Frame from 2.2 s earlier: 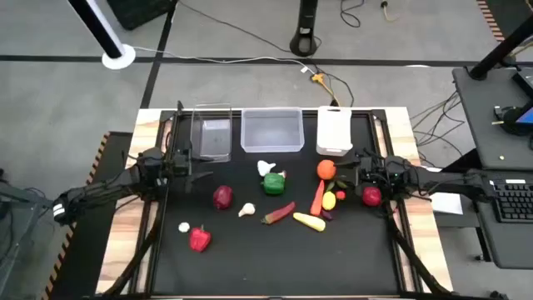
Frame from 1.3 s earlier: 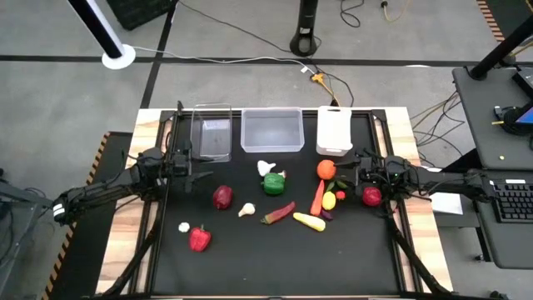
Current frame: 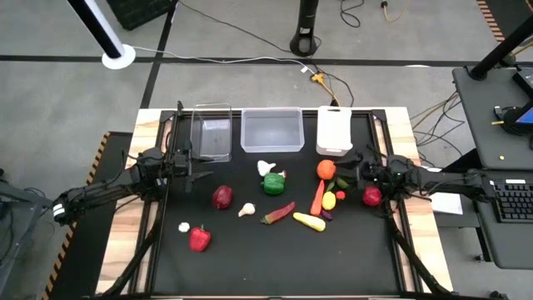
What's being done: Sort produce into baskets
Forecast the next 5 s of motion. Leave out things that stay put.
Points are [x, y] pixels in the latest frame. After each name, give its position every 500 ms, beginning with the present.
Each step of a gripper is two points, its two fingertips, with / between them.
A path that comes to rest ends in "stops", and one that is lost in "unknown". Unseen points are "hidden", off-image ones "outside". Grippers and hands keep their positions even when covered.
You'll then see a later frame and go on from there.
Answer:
left gripper: [213, 172]/[213, 159] [213, 172]/[213, 160] [211, 165]/[211, 158] [207, 159]/[207, 155] [205, 162]/[205, 159] [203, 166]/[203, 162] [205, 160]/[204, 155] [209, 156]/[207, 150] [216, 151]/[213, 144] [220, 147]/[217, 140] [220, 146]/[217, 139]
right gripper: [335, 177]/[335, 163] [338, 162]/[337, 156] [327, 151]/[327, 146] [315, 151]/[315, 144] [313, 154]/[313, 146] [311, 157]/[311, 148] [310, 159]/[309, 148] [305, 164]/[302, 152] [289, 174]/[285, 161] [279, 184]/[273, 169] [276, 193]/[268, 177]

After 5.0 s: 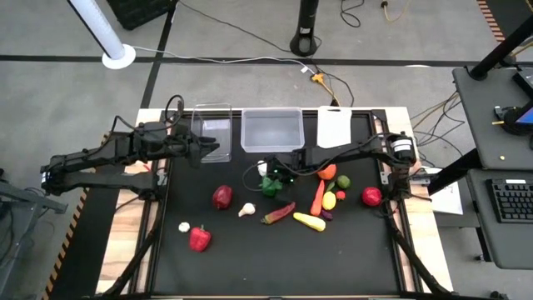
green bell pepper: [272, 185] [268, 185] [268, 184] [266, 168] [265, 141] [267, 125] [276, 123] [288, 116] [290, 120] stops
left gripper: [220, 146]/[217, 139] [221, 146]/[218, 140] [223, 147]/[220, 140] [225, 145]/[221, 139] [225, 142]/[222, 136] [226, 140]/[222, 135] [227, 141]/[222, 135] [227, 144]/[222, 138] [225, 150]/[220, 144] [223, 175]/[224, 166] [222, 204]/[228, 192]
right gripper: [276, 193]/[268, 177] [272, 192]/[266, 177] [272, 192]/[265, 177] [271, 175]/[264, 160] [269, 149]/[264, 133] [271, 133]/[266, 117] [279, 131]/[274, 115] [289, 125]/[286, 109] [291, 127]/[288, 112] [290, 130]/[288, 114] [290, 132]/[288, 115]

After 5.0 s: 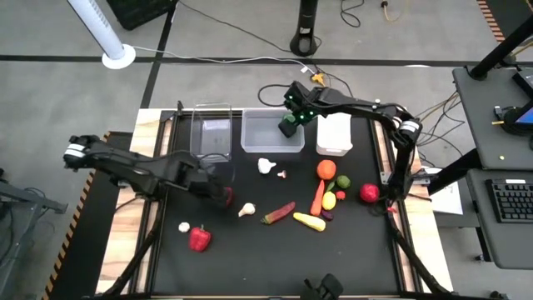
dark red apple: [222, 197] [222, 197] [222, 197] [235, 176] [245, 152] [251, 136] [253, 134] [256, 133] [263, 132] [292, 128] [310, 124]
left gripper: [222, 204]/[228, 192] [219, 208]/[227, 192] [220, 206]/[227, 191] [231, 184]/[234, 168] [242, 163]/[240, 146] [248, 149]/[244, 133] [250, 147]/[246, 131] [254, 147]/[248, 129] [255, 149]/[247, 131] [252, 153]/[244, 137] [250, 153]/[241, 137]
right gripper: [290, 132]/[288, 115] [290, 132]/[288, 115] [291, 133]/[288, 113] [291, 122]/[287, 108] [271, 129]/[267, 114] [258, 135]/[253, 119] [255, 137]/[254, 121] [255, 136]/[257, 121] [261, 135]/[263, 121] [289, 132]/[289, 119] [309, 130]/[307, 116]

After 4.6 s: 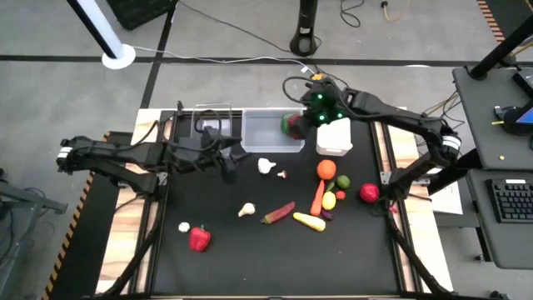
dark red apple: [297, 127] [314, 124] [330, 121] [327, 122] [326, 127] stops
left gripper: [252, 154]/[243, 138] [249, 153]/[241, 137] [247, 151]/[238, 136] [247, 151]/[238, 136] [247, 151]/[238, 136] [246, 155]/[239, 140] [243, 165]/[239, 150] [236, 197]/[239, 182] [239, 212]/[244, 199] [242, 216]/[246, 203] [245, 215]/[248, 204]
right gripper: [295, 132]/[294, 118] [312, 130]/[311, 116] [330, 127]/[327, 113] [328, 128]/[325, 113] [331, 125]/[321, 114] [330, 123]/[322, 112] [329, 123]/[323, 112] [330, 127]/[324, 116] stops

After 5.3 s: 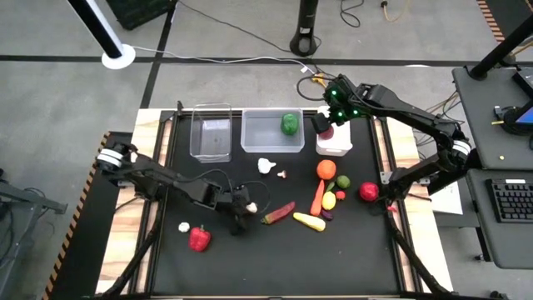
cream garlic bulb: [249, 208] [257, 175] [260, 126] hidden hidden hidden hidden [250, 133] stops
left gripper: [247, 213]/[248, 204] [254, 180]/[255, 171] [258, 131]/[258, 123] [254, 130]/[254, 121] [252, 133]/[252, 123] [251, 134]/[250, 123] [250, 134]/[247, 124] [248, 135]/[245, 125] [240, 136]/[235, 126] [236, 134]/[231, 125] [236, 134]/[231, 125]
right gripper: [327, 131]/[321, 119] [326, 131]/[321, 119] [329, 130]/[323, 118] [329, 130]/[323, 118] [329, 130]/[323, 118] [329, 143]/[322, 131] [328, 159]/[322, 148] [328, 174]/[321, 164] [331, 194]/[322, 184] [333, 202]/[323, 193] [335, 204]/[324, 197]

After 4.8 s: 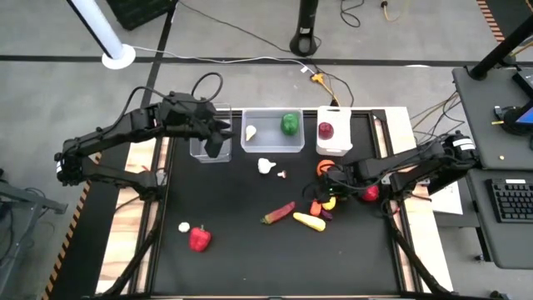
yellow lemon: [329, 201] [331, 201] [331, 201] hidden hidden hidden hidden [328, 107] stops
left gripper: [236, 134]/[231, 125] [236, 134]/[231, 125] [236, 134]/[231, 125] [237, 140]/[232, 131] [240, 149]/[235, 141] [241, 155]/[236, 148] [238, 152]/[234, 146] [236, 151]/[232, 144] stops
right gripper: [335, 204]/[323, 196] [336, 203]/[325, 197] [336, 203]/[325, 197] [328, 186]/[319, 179] [314, 157]/[307, 149] [306, 131]/[300, 123] [320, 118]/[313, 111] [332, 110]/[324, 103] [336, 108]/[328, 101] [331, 108]/[327, 97] [330, 111]/[327, 100]

